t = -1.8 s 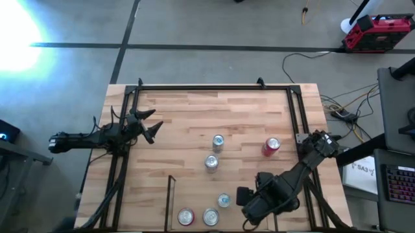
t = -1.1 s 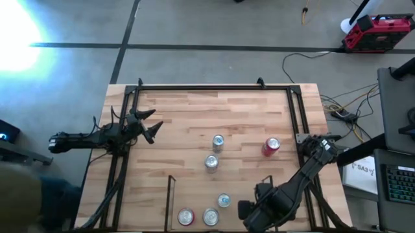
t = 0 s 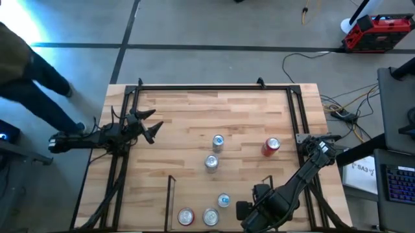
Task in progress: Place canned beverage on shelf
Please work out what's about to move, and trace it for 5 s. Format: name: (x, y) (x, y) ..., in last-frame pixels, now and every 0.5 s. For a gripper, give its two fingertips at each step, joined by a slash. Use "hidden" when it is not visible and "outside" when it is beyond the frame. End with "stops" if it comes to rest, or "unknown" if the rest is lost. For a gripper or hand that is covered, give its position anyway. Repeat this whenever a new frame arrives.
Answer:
robot's right gripper: (252, 216)/(266, 216) (251, 216)/(266, 216) (250, 216)/(266, 216) (248, 209)/(265, 209) (239, 193)/(255, 194) (224, 192)/(240, 188) (218, 199)/(232, 191) (218, 204)/(232, 195) (217, 202)/(231, 193) (215, 204)/(229, 195) (216, 204)/(228, 196)

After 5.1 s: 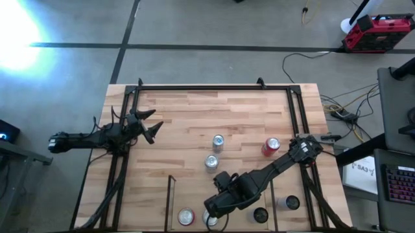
robot's right gripper: (216, 203)/(227, 196) (220, 206)/(230, 201) (226, 214)/(237, 210) (228, 220)/(239, 215) (228, 221)/(239, 217) (227, 221)/(239, 217) (227, 222)/(239, 216) (226, 222)/(239, 215) (225, 221)/(241, 213) (225, 215)/(242, 208) (227, 193)/(244, 187)

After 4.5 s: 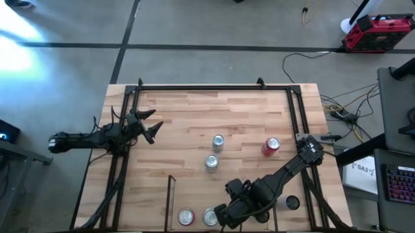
gray can with black top: (288, 203) (288, 203) (288, 203) (288, 203) (288, 203) (288, 203) (288, 203) (288, 203) (290, 190) (281, 166) (271, 156)
robot's right gripper: (225, 215)/(242, 208) (227, 193)/(244, 187) (230, 163)/(248, 165) (274, 168)/(292, 178) (291, 191)/(309, 201) (286, 201)/(305, 209) (283, 203)/(301, 210) (285, 203)/(297, 208) (290, 189)/(302, 194) (277, 165)/(288, 170) (260, 151)/(271, 154)

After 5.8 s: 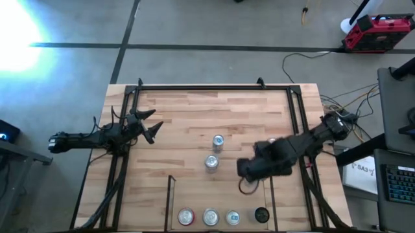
robot's right gripper: (250, 174)/(263, 174) (257, 186)/(270, 185) (255, 189)/(268, 188) (254, 190)/(267, 189) (252, 191)/(265, 190) (250, 190)/(263, 189) (250, 192)/(265, 191) (255, 190)/(274, 189) (251, 162)/(269, 164) (261, 140)/(277, 147) (258, 136)/(274, 141)

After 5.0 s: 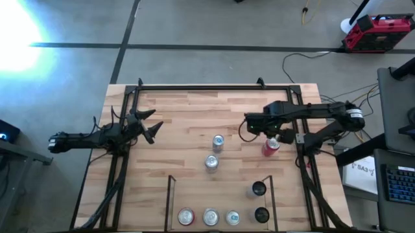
robot's right gripper: (258, 136)/(274, 141) (236, 137)/(252, 139) (218, 136)/(234, 134) (209, 141)/(225, 138) (212, 145)/(227, 142) (213, 145)/(223, 143) (222, 145)/(232, 145) (231, 167)/(242, 166) (236, 186)/(246, 181) (232, 191)/(241, 185) (230, 194)/(239, 187)

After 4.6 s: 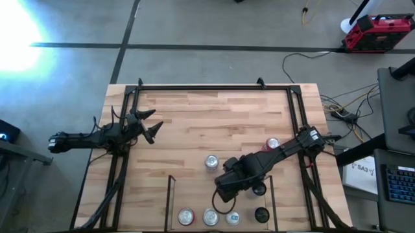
robot's right gripper: (232, 191)/(241, 185) (230, 194)/(239, 188) (232, 196)/(241, 189) (232, 195)/(241, 188) (232, 196)/(240, 189) stops

